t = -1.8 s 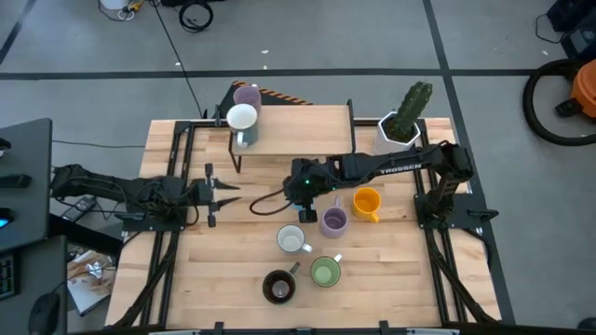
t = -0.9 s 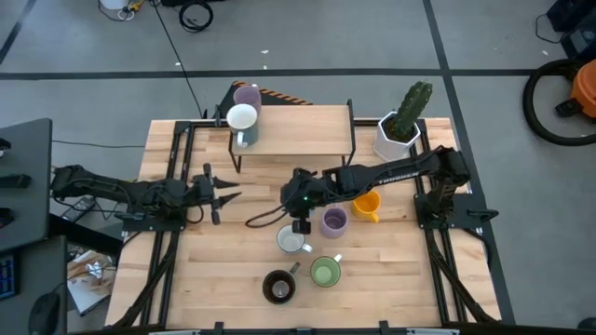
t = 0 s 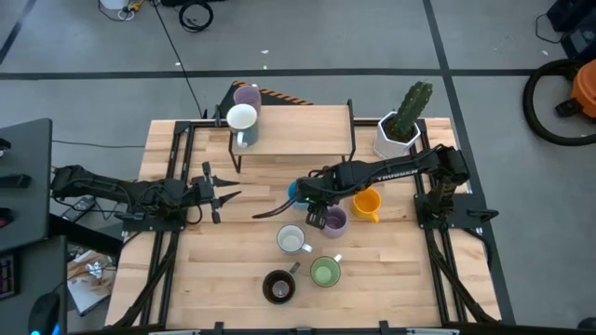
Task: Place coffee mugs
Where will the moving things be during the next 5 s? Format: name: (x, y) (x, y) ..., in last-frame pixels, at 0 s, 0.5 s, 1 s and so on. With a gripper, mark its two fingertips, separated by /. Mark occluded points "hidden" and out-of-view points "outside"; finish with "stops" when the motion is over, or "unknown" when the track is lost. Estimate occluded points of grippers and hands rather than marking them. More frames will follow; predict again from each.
blue mug: (300, 194) (300, 194) (300, 194) (300, 194) (300, 195) (300, 195) (300, 195) (300, 194) (300, 192) (298, 192) (286, 189)
robot's right gripper: (313, 209)/(317, 197) (318, 207)/(324, 192) (322, 209)/(329, 194) (324, 210)/(332, 196) (322, 208)/(329, 194) (312, 210)/(321, 197) (309, 213)/(318, 200) (308, 209)/(316, 198) (310, 202)/(313, 197) (311, 201)/(312, 199) (299, 197)/(300, 194)

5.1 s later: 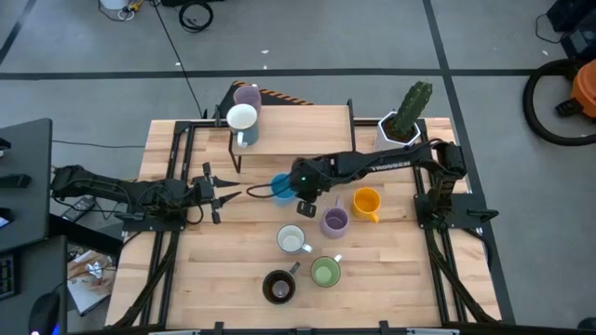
blue mug: (284, 189) (281, 165) (290, 126) (297, 119) (296, 120) (295, 121) (295, 122) (296, 121) (294, 119) stops
robot's right gripper: (297, 197)/(297, 194) (294, 170)/(295, 167) (303, 134)/(305, 131) (309, 130)/(311, 127) (309, 130)/(311, 127) (308, 132)/(310, 128) (307, 133)/(310, 126) (309, 131)/(311, 121) (308, 119)/(309, 108) (307, 119)/(309, 107) (309, 114)/(312, 96)

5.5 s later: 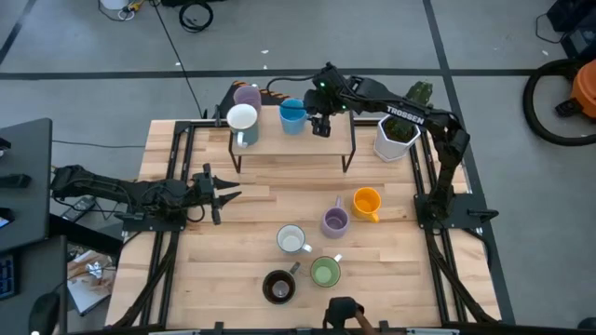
robot's right gripper: (308, 121)/(310, 103) (306, 121)/(309, 102) (285, 130)/(289, 112) (275, 117)/(280, 100) (282, 124)/(286, 110) (286, 126)/(287, 120) (289, 125)/(290, 123) (291, 129)/(291, 127) (295, 132)/(294, 130) (300, 134)/(299, 132) (302, 133)/(300, 127)

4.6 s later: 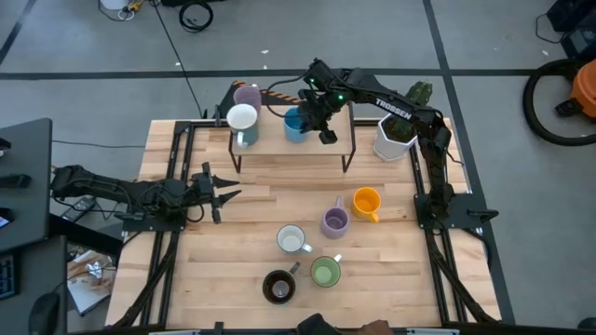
blue mug: (297, 126) (298, 124) (298, 123) (300, 123) (301, 123) (303, 124) (303, 124) (303, 124) (300, 123) (293, 121) (287, 117)
robot's right gripper: (300, 134)/(299, 132) (301, 133)/(300, 127) (307, 123)/(308, 109) (314, 109)/(318, 95) (309, 108)/(311, 95) (322, 116)/(326, 104) (319, 129)/(323, 119) (314, 144)/(319, 132) (307, 138)/(313, 124) (300, 137)/(305, 123) (294, 132)/(299, 118)

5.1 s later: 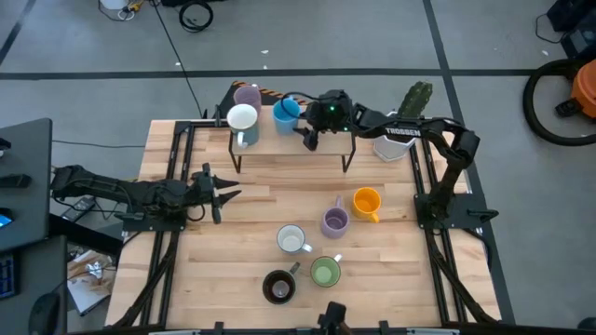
blue mug: (286, 116) (285, 116) (284, 115) (280, 114) (276, 113) stops
robot's right gripper: (293, 130)/(298, 116) (297, 127)/(302, 114) (296, 124)/(302, 111) (291, 127)/(296, 115) (285, 127)/(290, 115) (283, 128)/(288, 116) (283, 125)/(289, 113) (284, 127)/(290, 116) (279, 128)/(285, 117) (286, 128)/(293, 117) (297, 151)/(301, 137)

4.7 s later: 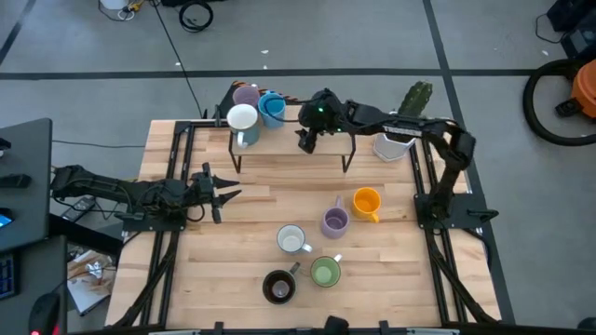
small white mug: (292, 239) (292, 239) (292, 239) (292, 239) (292, 239) (292, 239) (292, 239) (293, 239) (294, 231) (293, 211) (298, 171)
robot's left gripper: (240, 184)/(241, 190) (240, 184)/(241, 190) (245, 195)/(245, 201) (252, 220)/(252, 226) (264, 235)/(264, 242) (274, 238)/(273, 244) (280, 235)/(276, 241) (282, 240)/(277, 243) (284, 234)/(282, 236) (284, 225)/(284, 226) (290, 183)/(290, 184)
robot's right gripper: (295, 133)/(300, 121) (298, 168)/(300, 154) (300, 191)/(301, 177) (309, 199)/(309, 186) (319, 213)/(320, 202) (321, 217)/(321, 205) (326, 213)/(326, 202) (324, 205)/(325, 194) (323, 203)/(324, 192) (325, 192)/(328, 181) (335, 172)/(340, 162)

